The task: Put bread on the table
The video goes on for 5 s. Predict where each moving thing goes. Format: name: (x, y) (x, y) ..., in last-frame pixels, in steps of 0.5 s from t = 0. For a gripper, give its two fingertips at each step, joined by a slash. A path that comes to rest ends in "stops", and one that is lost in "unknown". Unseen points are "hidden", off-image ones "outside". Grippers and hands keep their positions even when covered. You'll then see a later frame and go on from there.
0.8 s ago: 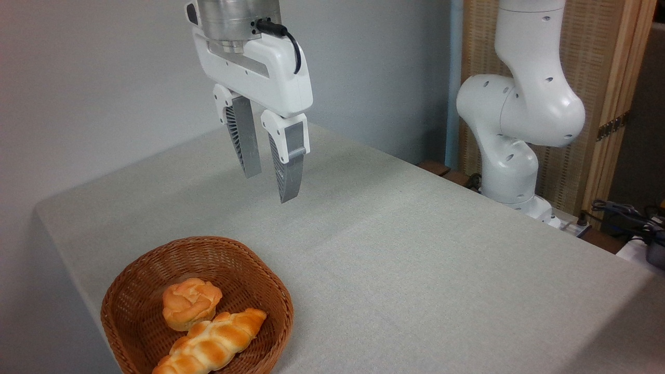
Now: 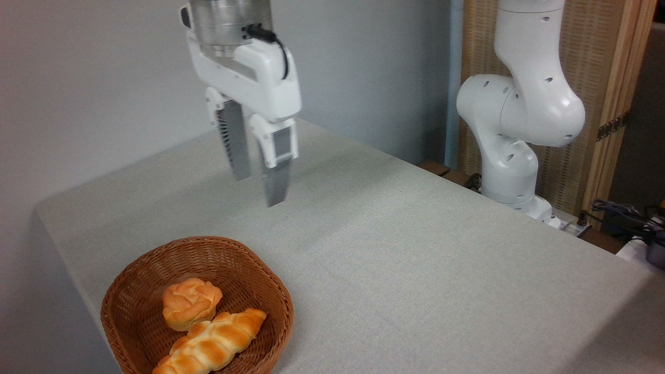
round bread roll: (191, 303) (190, 303) (190, 303) (188, 301) (186, 300) (184, 299) (208, 233) (240, 226) (272, 219) (288, 218) (291, 220)
robot gripper: (243, 178)/(275, 204) (225, 215)/(250, 242) (207, 252)/(225, 280) (191, 284)/(204, 313) (188, 287)/(197, 316) (187, 289)/(192, 304) (205, 222)/(218, 235) (237, 216)/(249, 228) (269, 210)/(281, 222) (280, 205)/(295, 221) (261, 190)/(279, 212)

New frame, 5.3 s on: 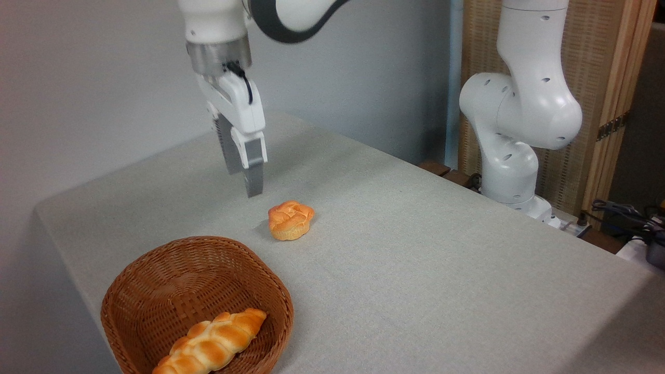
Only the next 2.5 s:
robot gripper: (235, 172)/(255, 195) (216, 165)/(248, 189) (221, 169)/(258, 192) (226, 167)/(261, 188) (232, 168)/(268, 188) (237, 168)/(272, 189)

